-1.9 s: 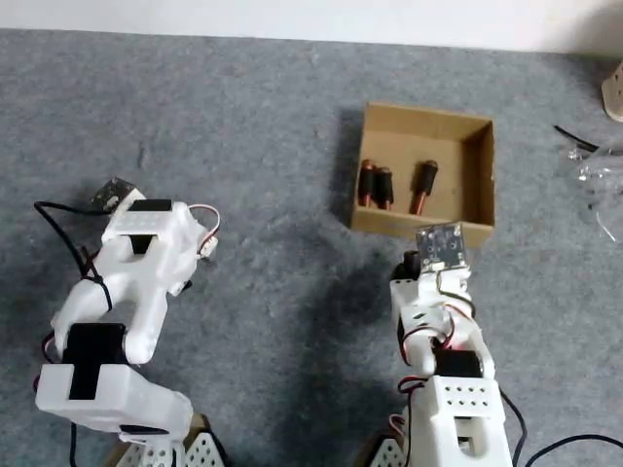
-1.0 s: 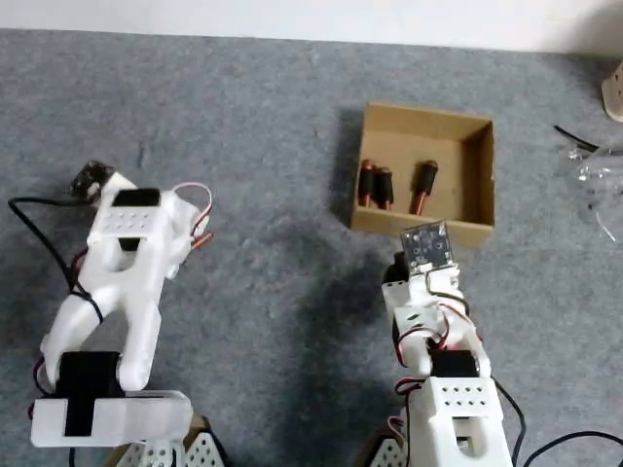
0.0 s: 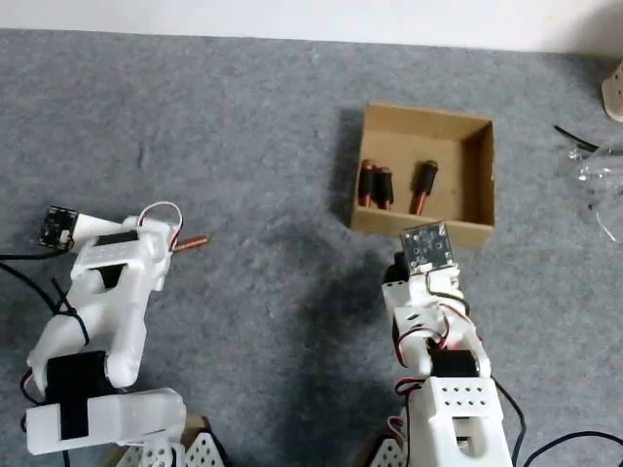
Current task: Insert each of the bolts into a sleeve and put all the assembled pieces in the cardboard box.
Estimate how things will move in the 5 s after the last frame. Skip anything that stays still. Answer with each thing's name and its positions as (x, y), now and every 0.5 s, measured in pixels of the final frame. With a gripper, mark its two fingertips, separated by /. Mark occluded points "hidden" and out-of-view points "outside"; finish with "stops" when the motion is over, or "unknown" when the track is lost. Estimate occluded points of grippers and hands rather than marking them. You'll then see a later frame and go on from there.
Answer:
copper bolt: (179, 248) (177, 259) (184, 260) (191, 264) (195, 270) (190, 269) (184, 248) (184, 247) (184, 230) (194, 197) (228, 198)
black sleeve: (403, 265) (403, 265) (403, 265) (403, 265) (403, 265) (403, 265) (403, 265) (396, 265) (370, 267) (327, 265) (304, 258)
left gripper: (149, 249)/(171, 256) (152, 252)/(169, 258) (163, 252)/(178, 255) (174, 254)/(187, 254) (179, 256)/(193, 255) (173, 257)/(188, 253) (167, 236)/(183, 230) (167, 236)/(183, 228) (167, 219)/(184, 212) (174, 188)/(192, 180) (207, 189)/(222, 180)
right gripper: (395, 263)/(414, 258) (395, 263)/(414, 258) (395, 263)/(414, 258) (395, 263)/(414, 258) (395, 263)/(414, 258) (395, 263)/(414, 258) (395, 263)/(414, 258) (386, 264)/(406, 259) (358, 268)/(378, 260) (315, 267)/(334, 254) (291, 261)/(310, 246)

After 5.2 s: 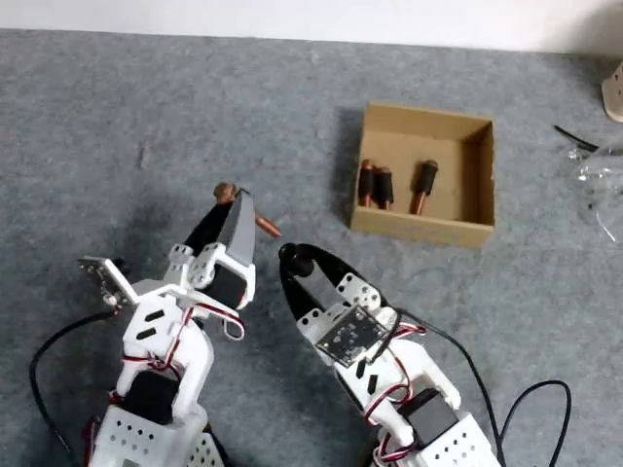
copper bolt: (247, 210) (254, 216) (262, 219) (276, 226) (298, 246) (314, 259) (323, 254) (330, 246) (367, 226) (388, 224) (387, 220)
black sleeve: (296, 259) (296, 259) (305, 255) (306, 254) (307, 255) (314, 259) (322, 254) (330, 246) (367, 226) (388, 223) (387, 219)
left gripper: (229, 198)/(243, 191) (233, 202)/(247, 194) (240, 203)/(256, 196) (254, 210)/(270, 204) (281, 233)/(298, 229) (283, 238)/(328, 248) (262, 229)/(305, 238) (238, 218)/(268, 220) (210, 214)/(220, 216) (202, 215)/(207, 216) (201, 215)/(206, 216)
right gripper: (283, 263)/(302, 245) (283, 263)/(302, 245) (291, 257)/(311, 240) (293, 257)/(312, 240) (294, 258)/(313, 243) (301, 258)/(321, 242) (309, 252)/(329, 237) (316, 246)/(337, 231) (353, 224)/(378, 215) (375, 218)/(400, 211) (373, 220)/(399, 212)

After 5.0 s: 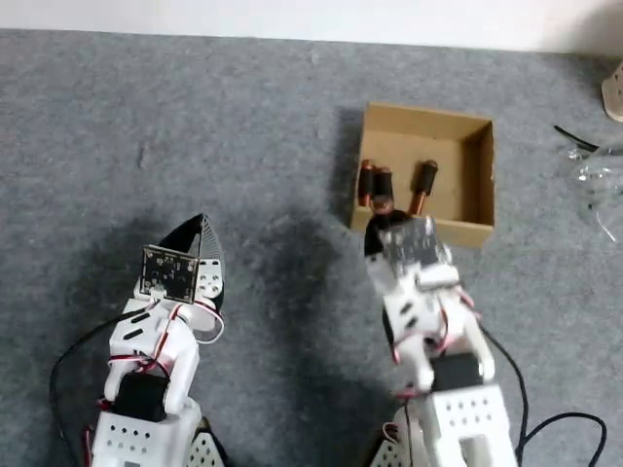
copper bolt: (387, 220) (391, 147) (388, 168) (393, 176) (397, 182) stops
black sleeve: (387, 219) (390, 144) (387, 162) (393, 170) (397, 175) stops
copper bolt with black sleeve: (423, 187) hidden hidden hidden hidden hidden (451, 205) stops
left gripper: (201, 215)/(206, 216) (201, 215)/(206, 216) (201, 215)/(219, 216) (201, 215)/(219, 216) (201, 215)/(219, 216) (201, 215)/(219, 216) (201, 216)/(220, 217) (201, 217)/(220, 218) (200, 232)/(218, 233) (194, 272)/(212, 275) (189, 302)/(207, 305)
right gripper: (373, 220)/(399, 212) (380, 143)/(402, 138) (380, 161)/(399, 158) (383, 165)/(415, 161) (388, 172)/(431, 168) (395, 198)/(444, 193) (402, 223)/(450, 219) (406, 225)/(449, 221) (401, 269)/(439, 265) (397, 314)/(429, 310) (396, 329)/(426, 326)

